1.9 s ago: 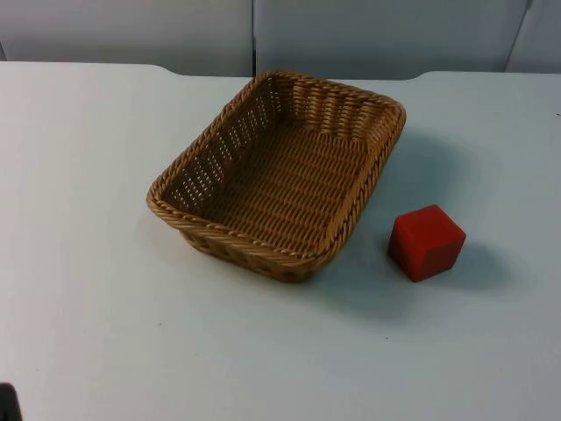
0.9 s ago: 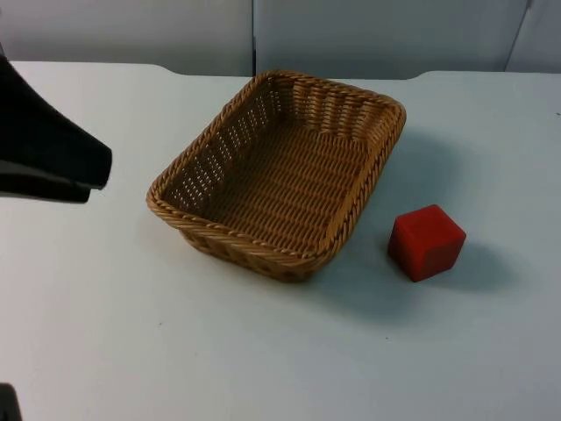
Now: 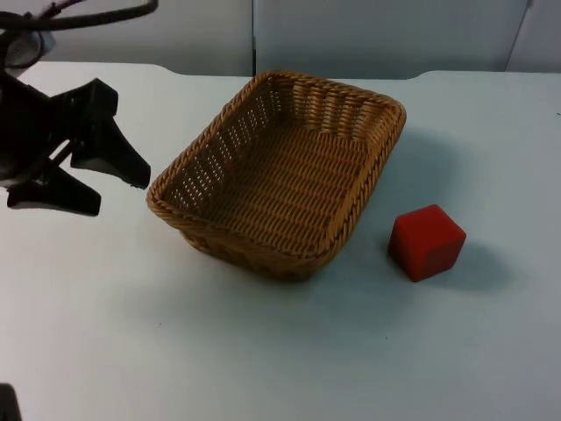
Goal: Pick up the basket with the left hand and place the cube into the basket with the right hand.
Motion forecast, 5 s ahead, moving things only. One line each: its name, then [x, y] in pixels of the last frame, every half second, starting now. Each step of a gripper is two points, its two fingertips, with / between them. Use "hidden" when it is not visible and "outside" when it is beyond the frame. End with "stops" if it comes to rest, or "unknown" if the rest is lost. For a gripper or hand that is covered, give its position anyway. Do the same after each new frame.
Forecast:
brown wicker basket: [278, 176] [278, 176] [278, 176] [267, 154] [252, 134] [234, 143] [215, 152] [208, 154] [226, 120] [229, 113] [229, 113]
robot's left gripper: [106, 210]/[148, 187] [143, 222]/[183, 203] [145, 227]/[185, 207] [173, 175]/[185, 168] [175, 161]/[184, 154] [197, 168]/[205, 160] [143, 135]/[154, 129] [101, 171]/[113, 163] [118, 140]/[129, 132] stops

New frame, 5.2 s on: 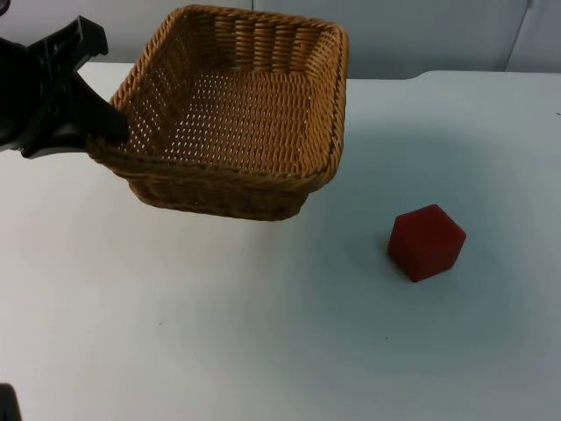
robot's right gripper: outside outside outside outside [517, 192]/outside [428, 185]/[479, 162] [407, 225]/[456, 203] [400, 244]/[453, 221] [402, 234]/[458, 211] [398, 226]/[455, 204] [397, 248]/[439, 233]

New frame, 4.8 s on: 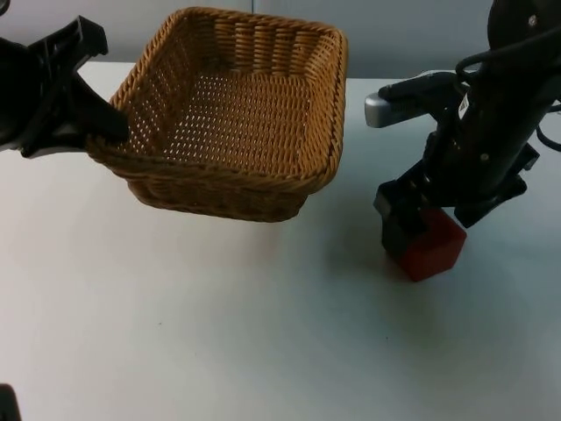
brown wicker basket: [228, 115] [228, 115] [227, 116] [226, 121] [225, 127] [224, 132] [224, 133] [224, 133] [231, 150] [238, 166] [247, 181]
red cube: [426, 243] [426, 241] [488, 76] [398, 80] [308, 84] [218, 89] [218, 89] [217, 90] [218, 111] [218, 132] [231, 146]
robot's left gripper: [119, 139]/[129, 131] [118, 139]/[129, 131] [118, 139]/[128, 131] [118, 139]/[128, 131] [117, 139]/[128, 131] [116, 143]/[126, 135] [116, 143]/[126, 135] [116, 143]/[126, 135] [122, 136]/[132, 126] [140, 195]/[149, 186] [146, 231]/[182, 190]
robot's right gripper: [395, 250]/[450, 228] [402, 241]/[439, 232] [466, 74]/[510, 68] outside [228, 17]/[275, 14] outside outside outside stops

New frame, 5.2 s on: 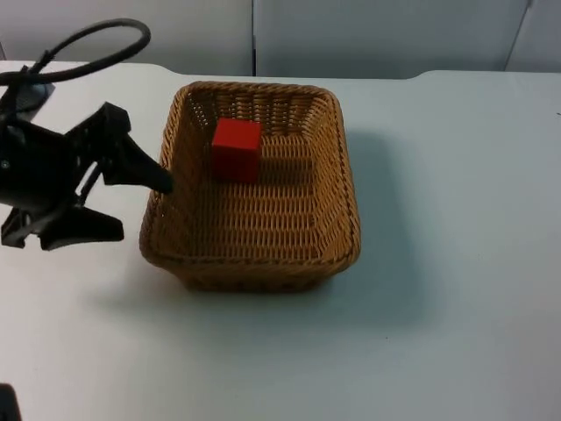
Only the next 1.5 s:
robot's left gripper: [125, 227]/[164, 189] outside outside outside

